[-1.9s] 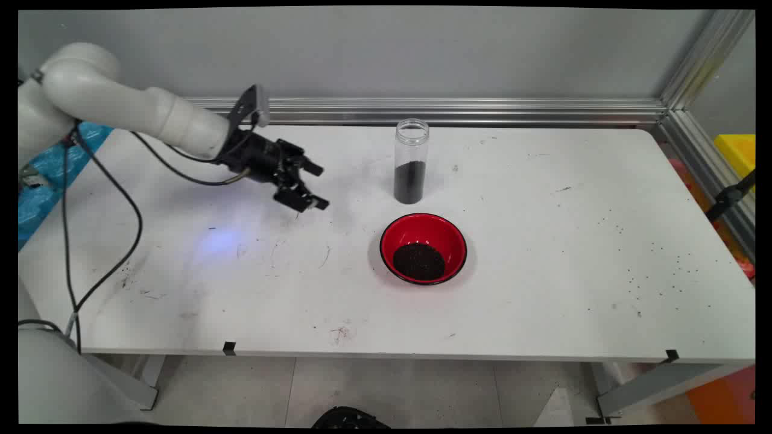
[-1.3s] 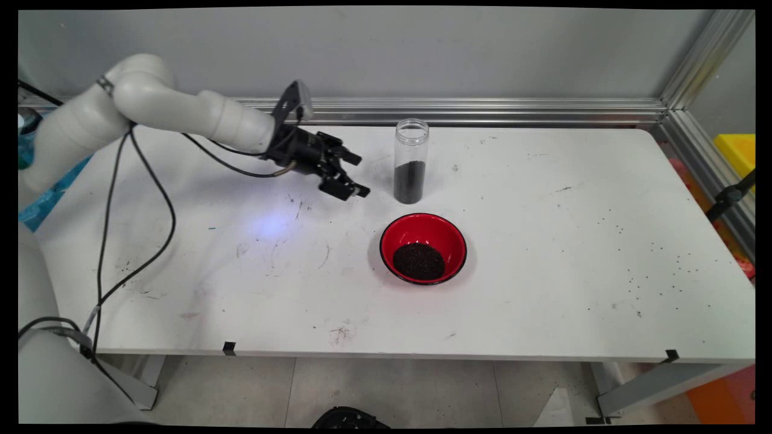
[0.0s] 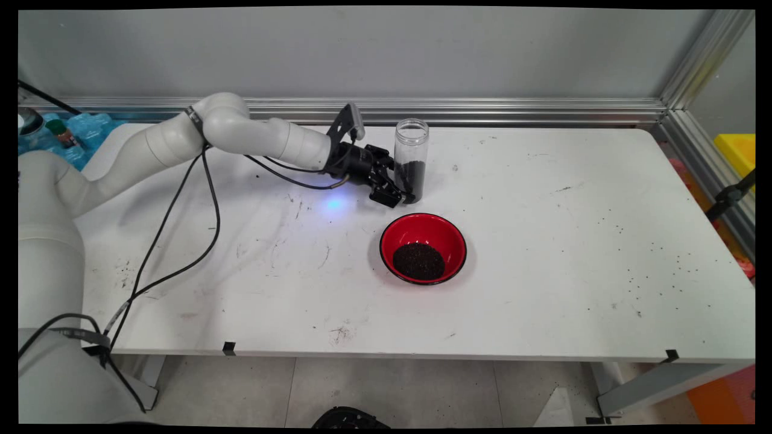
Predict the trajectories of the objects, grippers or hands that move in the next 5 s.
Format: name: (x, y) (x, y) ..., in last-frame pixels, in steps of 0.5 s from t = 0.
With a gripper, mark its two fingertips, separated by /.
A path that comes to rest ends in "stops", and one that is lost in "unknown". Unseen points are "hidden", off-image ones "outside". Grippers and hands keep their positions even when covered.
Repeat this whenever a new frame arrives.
clear jar of dark grains: (410, 163) (410, 163) (410, 160) (406, 139) (405, 123) (408, 127) (415, 138) (423, 154) (429, 167) stops
black robot gripper: (413, 198)/(404, 169) (417, 198)/(408, 172) (419, 196)/(411, 172) (416, 178)/(408, 151) (414, 163)/(407, 133) (417, 162)/(412, 126) (424, 158)/(422, 122) (432, 159)/(437, 127) (442, 158)/(451, 132) (448, 151)/(458, 130) (452, 146)/(461, 128)

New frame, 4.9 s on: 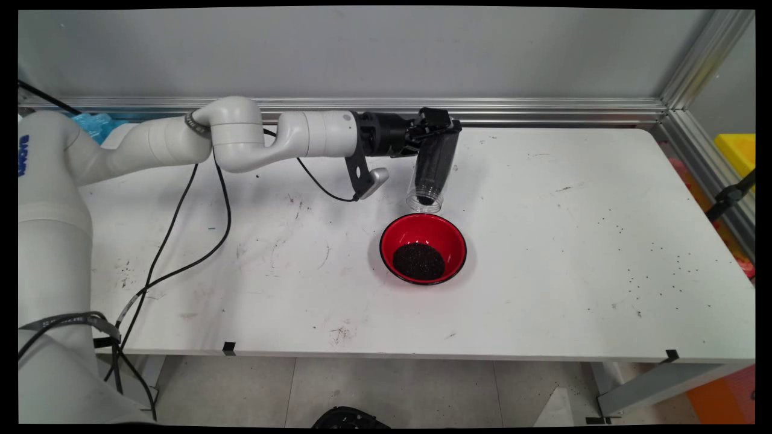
clear jar of dark grains: (434, 169) (433, 170) (436, 174) (439, 178) (440, 178) (434, 167) (419, 148) (402, 133) (374, 131) (344, 137) (346, 139)
black robot gripper: (451, 147)/(461, 128) (455, 143)/(463, 128) (459, 141)/(468, 130) (461, 144)/(470, 133) (453, 162)/(462, 138) (439, 167)/(447, 135) (423, 163)/(428, 129) (405, 164)/(407, 127) (381, 173)/(380, 141) (353, 183)/(351, 154) (357, 185)/(354, 157)

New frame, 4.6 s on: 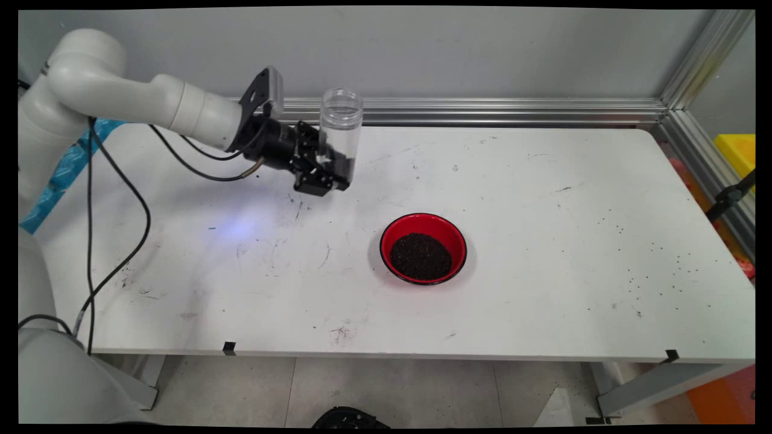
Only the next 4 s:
clear jar of dark grains: (338, 139) (349, 139) (359, 139) (371, 140) (387, 147) (400, 154) (402, 157) (405, 160) (407, 163)
black robot gripper: (347, 186)/(345, 157) (360, 184)/(357, 157) (372, 183)/(368, 157) (385, 182)/(380, 158) (399, 188)/(393, 163) (411, 193)/(404, 168) (413, 197)/(406, 170) (415, 202)/(408, 172) (416, 205)/(409, 174)

